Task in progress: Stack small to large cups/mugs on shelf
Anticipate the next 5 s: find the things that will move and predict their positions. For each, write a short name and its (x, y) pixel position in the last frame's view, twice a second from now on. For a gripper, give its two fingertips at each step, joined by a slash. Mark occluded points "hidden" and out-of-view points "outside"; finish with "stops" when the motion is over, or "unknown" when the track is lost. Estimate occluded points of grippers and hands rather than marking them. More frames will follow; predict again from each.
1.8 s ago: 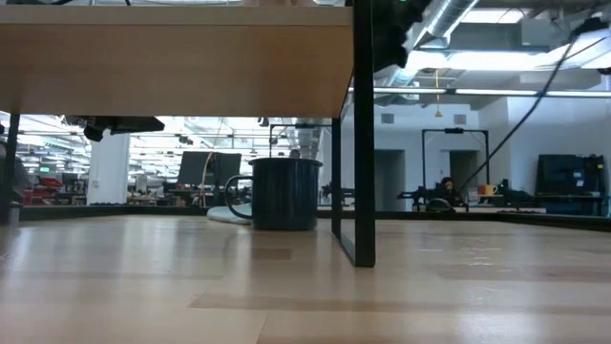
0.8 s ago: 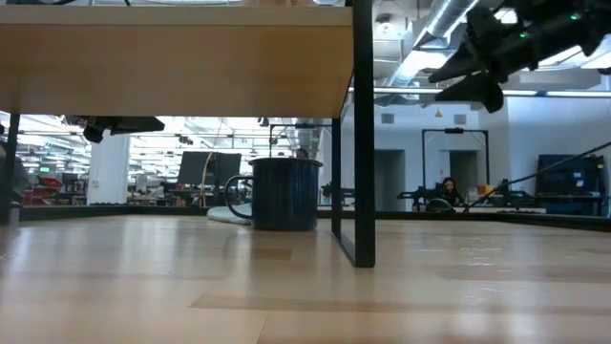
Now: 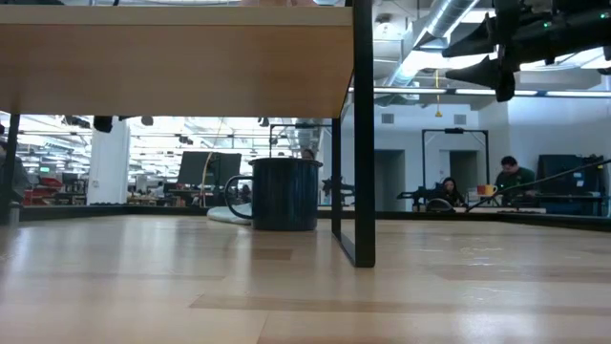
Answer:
robot's left gripper: (178, 101)/(178, 101) (178, 90)/(180, 88) (180, 81)/(182, 76) (179, 81)/(183, 73) (183, 73)/(183, 60) (205, 68)/(206, 59) (234, 92)/(237, 87) (264, 110)/(267, 108) (293, 130)/(294, 129) (294, 146)/(291, 145) (300, 142)/(295, 140)
robot's right gripper: (443, 54)/(447, 75) (444, 56)/(447, 76) (444, 58)/(448, 78) (444, 61)/(449, 81) (444, 62)/(449, 81) (444, 62)/(450, 82) (444, 62)/(450, 82) (444, 63)/(450, 83) (444, 64)/(450, 83) (444, 65)/(450, 82) (440, 73)/(446, 89)

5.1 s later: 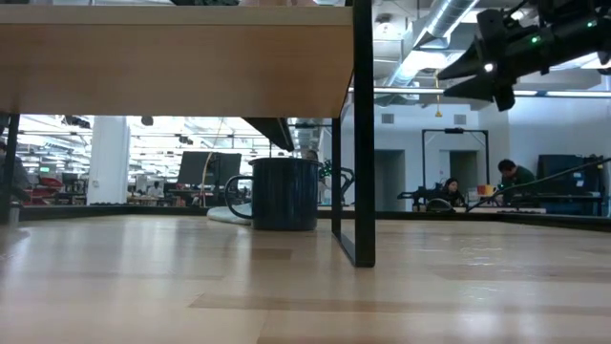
dark blue enamel mug: (280, 194) (280, 194) (278, 194) (276, 194) (274, 194) (276, 194) (276, 194) (267, 190) (256, 156) (249, 102) (233, 46)
robot's left gripper: (300, 142)/(295, 140) (301, 140)/(297, 136) (302, 150)/(298, 146) (307, 164)/(303, 160) (305, 164)/(301, 160) (302, 164)/(299, 161) (299, 164)/(299, 164) (288, 165)/(288, 165) (274, 127)/(274, 127) (259, 86)/(259, 86) (255, 26)/(255, 26)

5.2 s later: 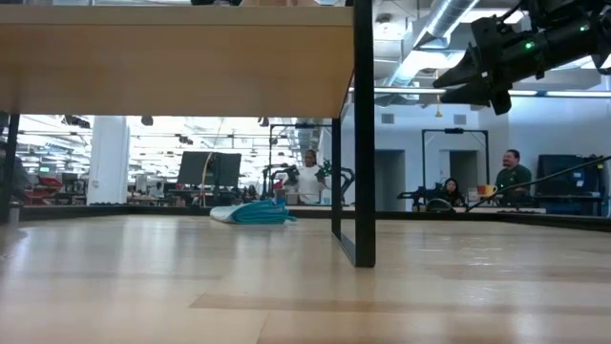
dark blue enamel mug: (227, 24) (206, 3) (189, 2) (191, 2) (169, 2) (154, 2) (148, 2) (141, 2) (135, 2) (129, 2) (134, 2)
robot's left gripper: (250, 7)/(250, 6) outside outside outside outside outside outside outside outside outside outside
robot's right gripper: (435, 84)/(442, 99) (434, 84)/(442, 99) (434, 83)/(442, 100) (434, 82)/(441, 100) (435, 76)/(438, 97) (436, 72)/(438, 94) stops

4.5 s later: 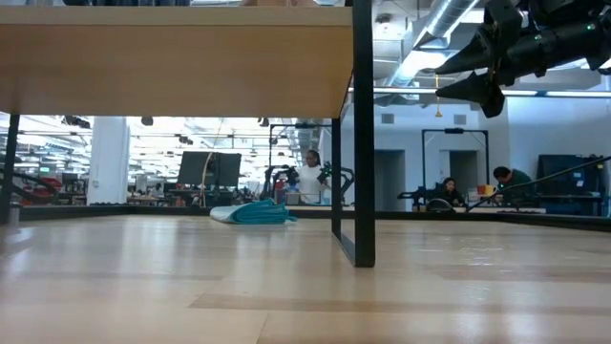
robot's left gripper: outside outside outside (110, 4)/outside (109, 4)/outside outside outside outside outside outside outside

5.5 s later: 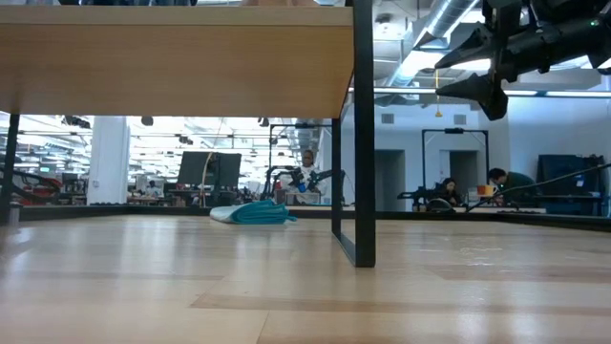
robot's left gripper: outside outside outside outside outside outside outside outside outside outside (35, 11)/(35, 11)
robot's right gripper: (436, 65)/(437, 91) (436, 66)/(437, 92) (436, 66)/(437, 92) (435, 68)/(437, 93) (433, 75)/(435, 99) (428, 78)/(431, 102) (426, 70)/(428, 95) (426, 70)/(428, 95) (426, 70)/(428, 95) (425, 73)/(428, 97) (425, 76)/(429, 99)

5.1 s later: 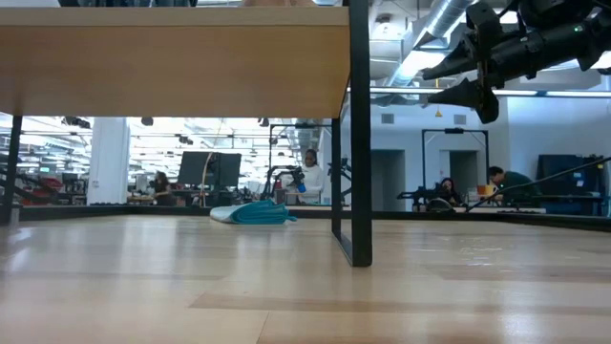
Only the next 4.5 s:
robot's left gripper: (45, 17)/(45, 17) (41, 23)/(41, 23) (59, 1)/(59, 1) (54, 1)/(54, 1) (40, 7)/(40, 7) (47, 11)/(47, 11) (49, 11)/(49, 11) (51, 14)/(45, 7) (47, 13)/outside (50, 15)/outside
robot's right gripper: (425, 76)/(429, 99) (425, 77)/(429, 99) (425, 83)/(430, 105) (420, 99)/(427, 120) (413, 82)/(419, 105) stops

